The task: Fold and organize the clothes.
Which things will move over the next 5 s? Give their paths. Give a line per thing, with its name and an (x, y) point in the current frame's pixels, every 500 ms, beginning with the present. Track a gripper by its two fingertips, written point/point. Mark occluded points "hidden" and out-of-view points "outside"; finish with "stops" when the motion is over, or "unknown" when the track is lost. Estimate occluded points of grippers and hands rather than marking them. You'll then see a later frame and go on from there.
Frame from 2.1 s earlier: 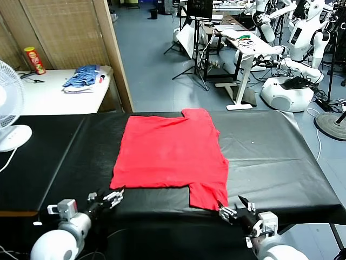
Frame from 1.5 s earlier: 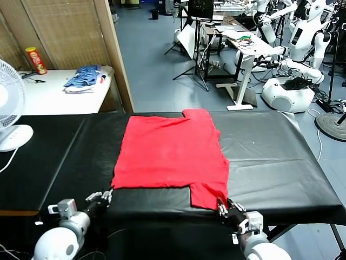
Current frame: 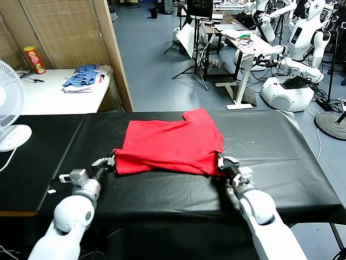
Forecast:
red T-shirt: (174, 145) (174, 144) (174, 144) (174, 144) (172, 149) (171, 155) (170, 162) (169, 168) stops
robot's left gripper: (115, 152)/(116, 152) (115, 152)/(120, 152) (110, 165)/(128, 164) (120, 169)/(125, 169) (113, 170)/(115, 171) (111, 191)/(113, 191) (98, 202)/(119, 206) (100, 151)/(120, 152) (113, 135)/(130, 134) (118, 139)/(129, 138) (123, 139)/(125, 139)
robot's right gripper: (211, 143)/(209, 143) (220, 150)/(208, 153) (229, 166)/(213, 171) (223, 167)/(219, 168) (227, 174)/(225, 174) (228, 196)/(224, 197) (243, 182)/(221, 188) (237, 130)/(217, 133) (215, 122)/(199, 124) (208, 128)/(194, 129) (203, 125)/(201, 125)

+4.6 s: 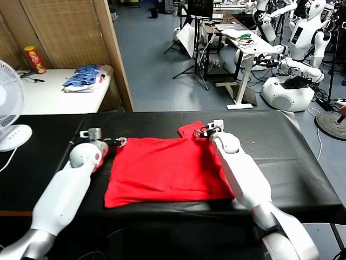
red T-shirt: (169, 168) (169, 168) (165, 167) (166, 173) (167, 179) (167, 179) (167, 179) (166, 178) (166, 177) (165, 176) (163, 175)
robot's left gripper: (120, 139)/(127, 139) (122, 137)/(123, 137) (113, 136)/(115, 136) (107, 156)/(108, 157) (108, 175)/(110, 175) (104, 166)/(124, 170) (114, 166)/(128, 165) (116, 159)/(118, 159) (106, 156)/(119, 157) (101, 169)/(120, 169) (111, 177)/(116, 177)
robot's right gripper: (207, 128)/(196, 129) (202, 124)/(201, 124) (212, 138)/(211, 138) (215, 153)/(213, 154) (215, 166)/(213, 166) (235, 151)/(216, 156) (220, 152)/(208, 154) (213, 153)/(211, 153) (224, 155)/(209, 156) (231, 157)/(211, 160) (229, 156)/(209, 159)

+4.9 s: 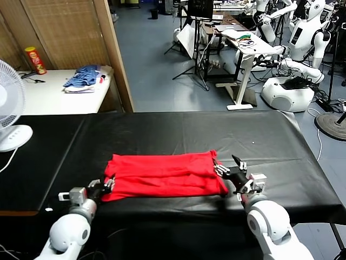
red T-shirt: (165, 175) (154, 173) (143, 171) (144, 169) (148, 169) (148, 169) (149, 169) (149, 170) (149, 170) (138, 170) (99, 165)
robot's left gripper: (108, 177)/(117, 176) (98, 166)/(100, 166) (86, 163)/(88, 163) (145, 161)/(147, 161) (161, 156)/(163, 156) (151, 152)/(168, 151) (113, 162)/(132, 160) (111, 169)/(127, 163) (119, 172)/(130, 165) (118, 169)/(119, 168) (76, 160)/(78, 160)
robot's right gripper: (229, 156)/(209, 159) (232, 156)/(211, 158) (233, 161)/(212, 162) (239, 165)/(218, 166) (236, 165)/(215, 166) (214, 162)/(194, 167) (182, 157)/(164, 166) (184, 150)/(165, 157) (198, 145)/(178, 150) (209, 149)/(188, 153) (218, 159)/(197, 162)

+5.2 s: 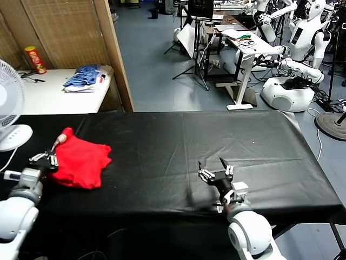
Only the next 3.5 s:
red T-shirt: (79, 161) (111, 168) (137, 173) (141, 171) (145, 170) (150, 169) (155, 168) (158, 167)
robot's left gripper: (54, 149)/(57, 150) (104, 153)/(106, 153) (154, 162)/(166, 164) (139, 158)/(158, 161) (129, 160)/(148, 162) (116, 161)/(137, 164) (105, 175)/(127, 177) (86, 209)/(111, 209)
robot's right gripper: (217, 159)/(196, 163) (222, 163)/(200, 166) (213, 167)/(193, 171) (178, 173)/(160, 177) (163, 173)/(161, 173) (196, 158)/(186, 163) (226, 176)/(204, 183) (243, 204)/(217, 209)

